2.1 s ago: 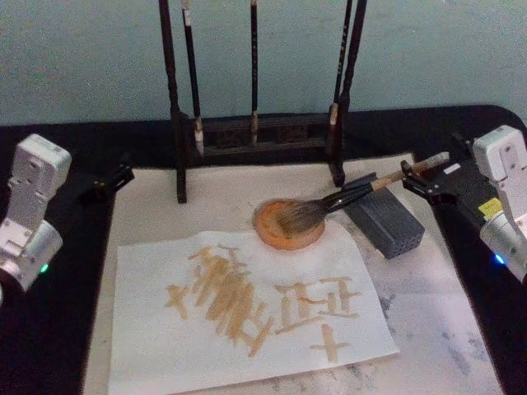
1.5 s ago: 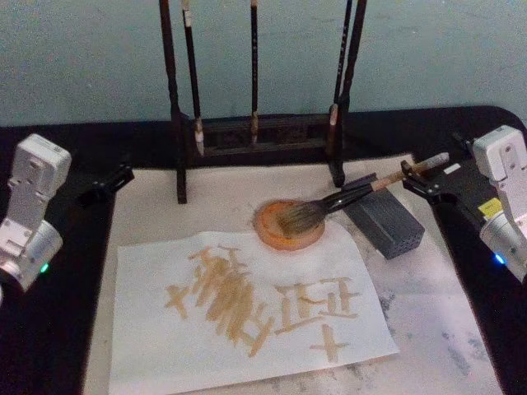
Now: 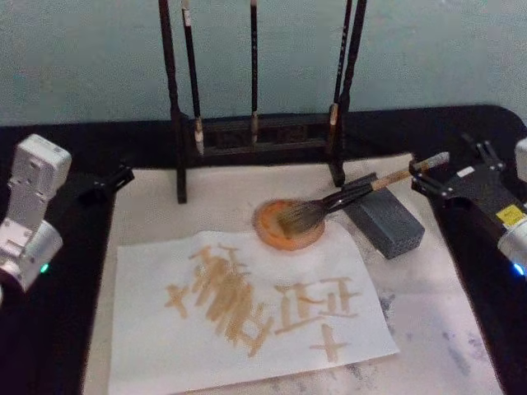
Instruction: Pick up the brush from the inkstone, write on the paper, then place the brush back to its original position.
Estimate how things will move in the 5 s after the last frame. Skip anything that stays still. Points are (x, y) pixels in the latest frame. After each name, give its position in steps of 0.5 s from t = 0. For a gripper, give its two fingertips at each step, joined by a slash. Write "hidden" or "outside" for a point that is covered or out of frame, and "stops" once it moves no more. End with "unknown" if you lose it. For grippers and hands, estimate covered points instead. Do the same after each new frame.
robot's right gripper: (414, 168)/(463, 143) (424, 183)/(470, 164) (423, 190)/(464, 178) (426, 185)/(457, 183) (437, 175)/(462, 182) (433, 170)/(452, 179) (425, 163)/(443, 173) (417, 160)/(434, 171) (412, 157)/(428, 168) stops

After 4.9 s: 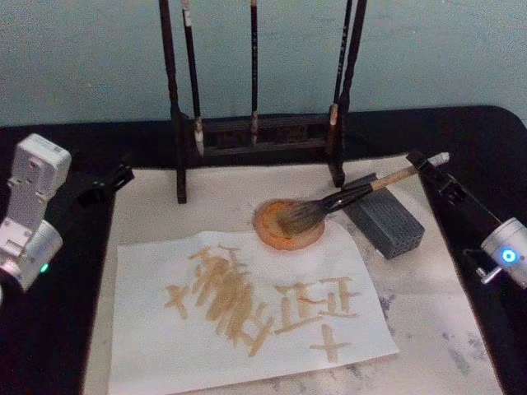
large wooden-handled calligraphy brush: (361, 192) (361, 192) (361, 190) (357, 183) (343, 176) (325, 177) (305, 186) (283, 211) (260, 235) (267, 239) (294, 231)
robot's right gripper: (414, 158)/(426, 166) (419, 161)/(423, 164) (419, 158)/(423, 160) (414, 144)/(417, 146) (393, 130)/(396, 130) (370, 124)/(374, 122) (338, 134)/(342, 130) (292, 163)/(298, 157) (276, 192)/(281, 186) (293, 196)/(298, 190) (327, 186)/(332, 180)

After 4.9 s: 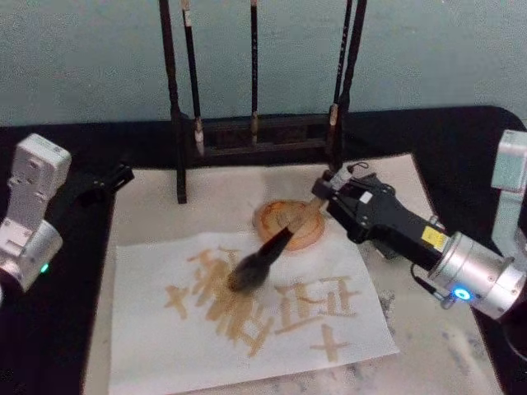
large wooden-handled calligraphy brush: (289, 231) (314, 229) (338, 215) (309, 218) (269, 248) (261, 269) (289, 264) (322, 257) (347, 236) (345, 222) (308, 233)
robot's right gripper: (321, 186)/(326, 181) (350, 184)/(356, 179) (376, 172)/(381, 167) (357, 168)/(362, 161) (301, 200)/(306, 193) (289, 224)/(294, 218) (326, 217)/(330, 212) (368, 214)/(373, 209) (404, 199)/(409, 195) (394, 178)/(398, 172) (343, 189)/(348, 182)

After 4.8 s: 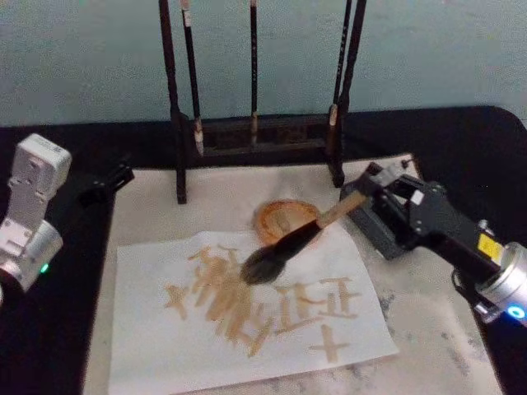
large wooden-handled calligraphy brush: (320, 223) (289, 249) (263, 273) (279, 273) (305, 265) (328, 252) (351, 238) (352, 198) (356, 174) stops
robot's right gripper: (365, 181)/(369, 175) (317, 202)/(321, 195) (297, 226)/(301, 220) (319, 229)/(323, 224) (349, 222)/(353, 217) (374, 216)/(378, 211) (396, 198)/(400, 193) (403, 153)/(407, 150) (409, 128)/(412, 127) (407, 120)/(410, 119) (401, 125)/(404, 125)

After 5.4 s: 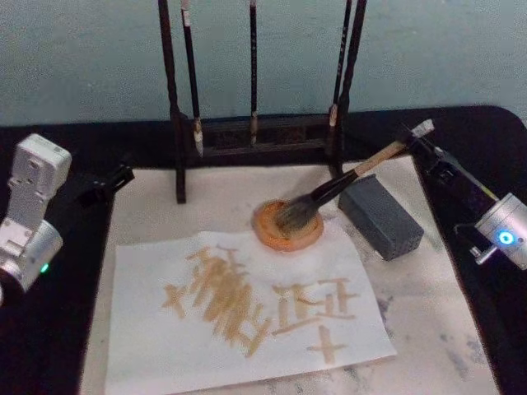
large wooden-handled calligraphy brush: (352, 175) (354, 181) (356, 184) (356, 184) (357, 183) (361, 186) (365, 190) (364, 199) (363, 208) (362, 216) (362, 216)
robot's right gripper: (402, 134)/(405, 134) (406, 142)/(409, 142) (408, 150)/(411, 151) (408, 150)/(411, 151) (405, 144)/(417, 146) (409, 145)/(430, 147) (418, 151)/(441, 152) (433, 154)/(458, 155) (446, 153)/(473, 152) (452, 151)/(481, 148) (431, 162)/(466, 146)

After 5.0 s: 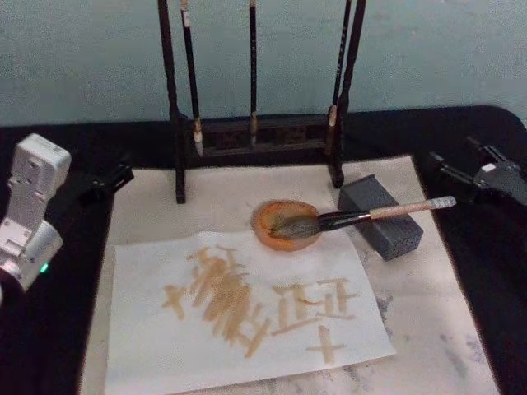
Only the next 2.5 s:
robot's right gripper: (431, 162)/(466, 146) (385, 186)/(421, 156) (342, 217)/(377, 179) (313, 244)/(345, 204) stops

